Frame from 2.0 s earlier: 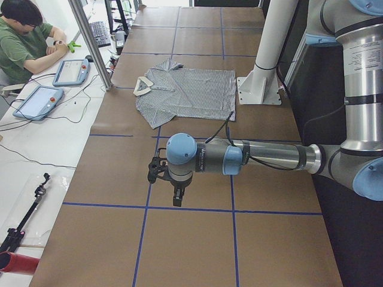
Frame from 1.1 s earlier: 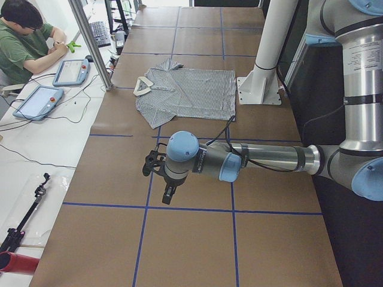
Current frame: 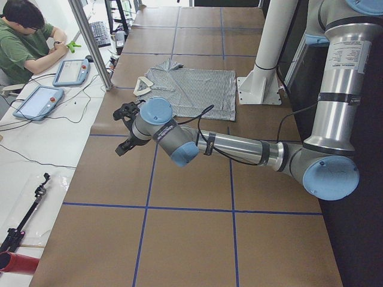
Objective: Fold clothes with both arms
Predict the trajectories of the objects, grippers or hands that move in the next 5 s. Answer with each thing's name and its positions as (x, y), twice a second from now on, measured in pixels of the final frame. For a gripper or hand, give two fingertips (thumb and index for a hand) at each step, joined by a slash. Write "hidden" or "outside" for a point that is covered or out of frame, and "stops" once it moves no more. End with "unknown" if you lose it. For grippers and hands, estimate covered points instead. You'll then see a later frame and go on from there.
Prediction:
hand on the right: (56, 45)/(59, 43) (56, 45)/(60, 43) (55, 45)/(59, 44) (49, 45)/(54, 47) (44, 46)/(48, 50) (38, 49)/(43, 53) (33, 56)/(37, 56) stops
robot's right gripper: (179, 4)/(177, 1) (166, 23)/(167, 19) (163, 47)/(165, 42) (166, 58)/(167, 53) (168, 60)/(169, 56) (169, 61)/(170, 57) (169, 62)/(170, 58) (169, 61)/(169, 60) (165, 60)/(165, 59) (163, 68)/(164, 68) (161, 75)/(161, 74)

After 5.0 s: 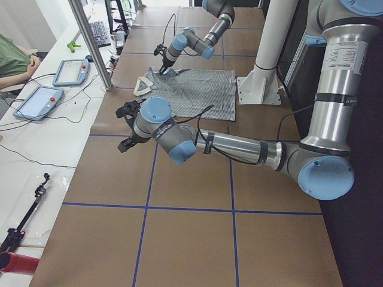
robot's left gripper: (125, 149)/(143, 138) (125, 149)/(143, 138) (126, 149)/(143, 137) (129, 129)/(142, 116) (139, 109)/(148, 97) (152, 115)/(154, 105) (153, 123)/(154, 116) (151, 129)/(153, 122) (150, 129)/(152, 123) (151, 125)/(151, 125) (151, 114)/(151, 113)
robot's right gripper: (161, 75)/(161, 74) (159, 76)/(163, 72) (156, 72)/(161, 64) (158, 50)/(159, 42) (162, 28)/(161, 22) (168, 22)/(166, 18) stops

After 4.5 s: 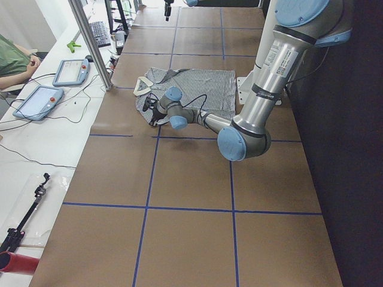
hand on the left: outside outside outside (29, 63)/(33, 67) (28, 60)/(33, 62) (27, 57)/(32, 57) (26, 57)/(31, 54) stops
hand on the right: (32, 57)/(36, 56) (31, 58)/(35, 58) (30, 58)/(35, 59) (30, 58)/(35, 61) (31, 59)/(35, 62) (32, 60)/(36, 64) stops
robot's left gripper: (151, 124)/(151, 124) (151, 112)/(151, 112) (153, 95)/(153, 95) (156, 93)/(156, 89) (161, 91)/(164, 81) (169, 91)/(172, 80) (185, 91)/(190, 79) (205, 103)/(207, 91) (221, 114)/(222, 105) (228, 121)/(229, 113) (233, 122)/(234, 115)
robot's right gripper: (168, 22)/(166, 18) (168, 22)/(167, 18) (168, 22)/(167, 18) (168, 22)/(167, 18) (169, 23)/(169, 19) (181, 33)/(183, 29) (201, 51)/(203, 47) (219, 61)/(222, 57) (225, 63)/(227, 59) stops

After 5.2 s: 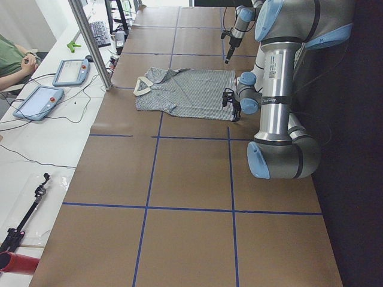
robot's left gripper: (234, 121)/(234, 115) (234, 122)/(234, 115) (234, 122)/(234, 116) (234, 121)/(234, 117) (234, 118)/(234, 118) (234, 118)/(234, 117) (234, 118)/(234, 117) (234, 118)/(234, 118) (234, 118)/(234, 117) (234, 117)/(234, 117) (234, 113)/(234, 113)
robot's right gripper: (226, 64)/(228, 59) (226, 64)/(228, 59) (226, 64)/(228, 59) (227, 64)/(229, 59) (229, 67)/(231, 63) (231, 74)/(233, 70) (232, 74)/(234, 71) (232, 75)/(234, 71) (233, 75)/(234, 72) (233, 73)/(233, 73) (230, 69)/(230, 69)

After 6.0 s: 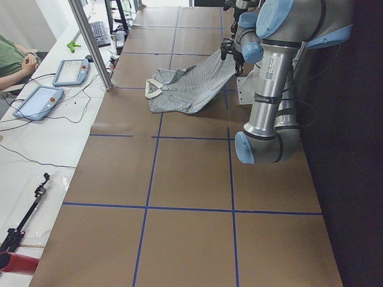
striped polo shirt: (189, 85) (183, 87) (178, 89) (176, 90) stops
robot's left gripper: (236, 76)/(236, 76) (214, 76)/(214, 76) (189, 82)/(189, 82) (173, 91)/(173, 91) (160, 100)/(160, 100) (157, 104)/(157, 104) (157, 107)/(158, 106) (157, 108)/(161, 101) (171, 110)/(176, 99) (186, 116)/(189, 105) (193, 115)/(193, 110)
robot's right gripper: (233, 39)/(233, 39) (220, 37)/(220, 37) (196, 39)/(196, 39) (175, 50)/(175, 50) (165, 56)/(165, 56) (164, 60)/(164, 60) (163, 62)/(163, 62) (160, 60)/(164, 56) (162, 53)/(166, 47) stops

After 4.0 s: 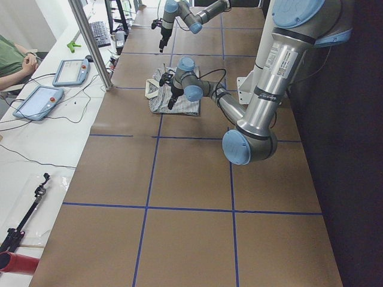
striped polo shirt: (174, 90) (174, 90) (174, 90) (174, 90) (174, 90) (173, 92) (170, 96) (165, 100) (160, 104) (155, 108) (154, 109)
robot's left gripper: (169, 109)/(175, 99) (186, 116)/(189, 105) (193, 115)/(193, 110) (195, 115)/(195, 110) (196, 113)/(196, 113) (192, 114)/(192, 114) (167, 123)/(167, 123) (135, 126)/(135, 126) (122, 135)/(123, 134) (122, 134)/(129, 127) (122, 132)/(131, 123)
robot's right gripper: (162, 53)/(166, 47) (163, 51)/(167, 46) (163, 51)/(167, 45) (163, 51)/(167, 45) (163, 51)/(167, 46) (163, 52)/(167, 46) (163, 52)/(167, 46) (163, 52)/(167, 46) (163, 52)/(167, 46) (159, 60)/(164, 55) (152, 76)/(157, 73)

